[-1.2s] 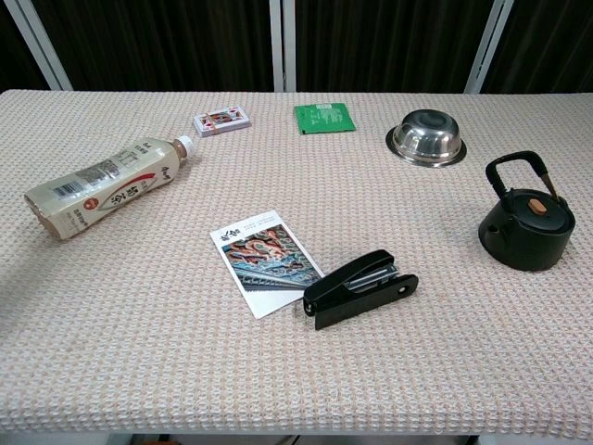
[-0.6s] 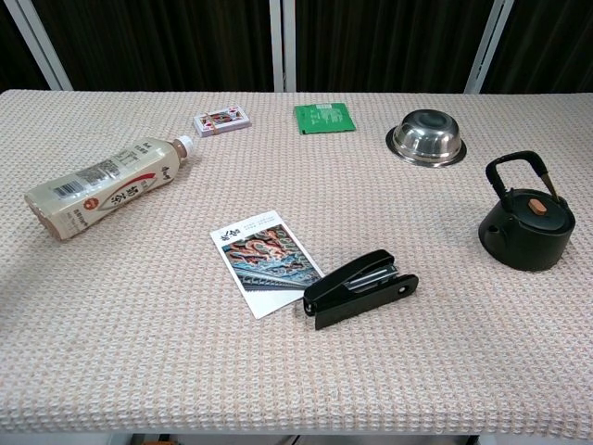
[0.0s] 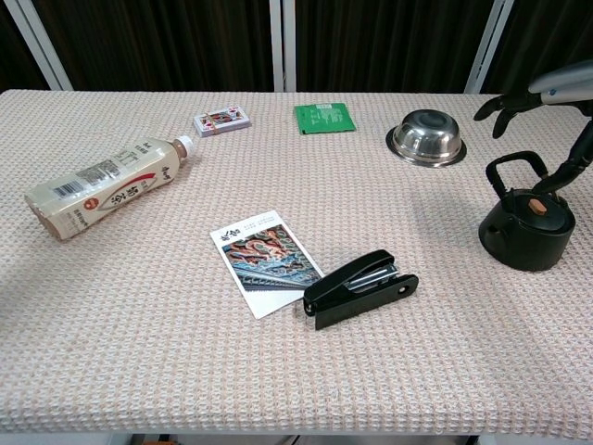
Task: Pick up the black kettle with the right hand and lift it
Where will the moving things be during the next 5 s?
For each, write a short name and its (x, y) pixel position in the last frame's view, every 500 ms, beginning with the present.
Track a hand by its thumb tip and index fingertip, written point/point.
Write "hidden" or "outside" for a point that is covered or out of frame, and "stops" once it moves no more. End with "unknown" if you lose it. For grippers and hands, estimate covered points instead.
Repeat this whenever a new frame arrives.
black kettle: (527, 219) (527, 219) (530, 221) (532, 222) (533, 222) (533, 221) (529, 220) (529, 202) (535, 155) (542, 135) (544, 125)
right robot hand: (535, 189)/(475, 119) (508, 199)/(473, 155) (507, 206)/(485, 174) (512, 211)/(500, 187) (523, 215)/(518, 192) (534, 222)/(531, 185) (530, 225)/(544, 182) (529, 200)/(557, 154) (521, 144)/(564, 103) (525, 111)/(573, 78) (521, 102)/(569, 71)

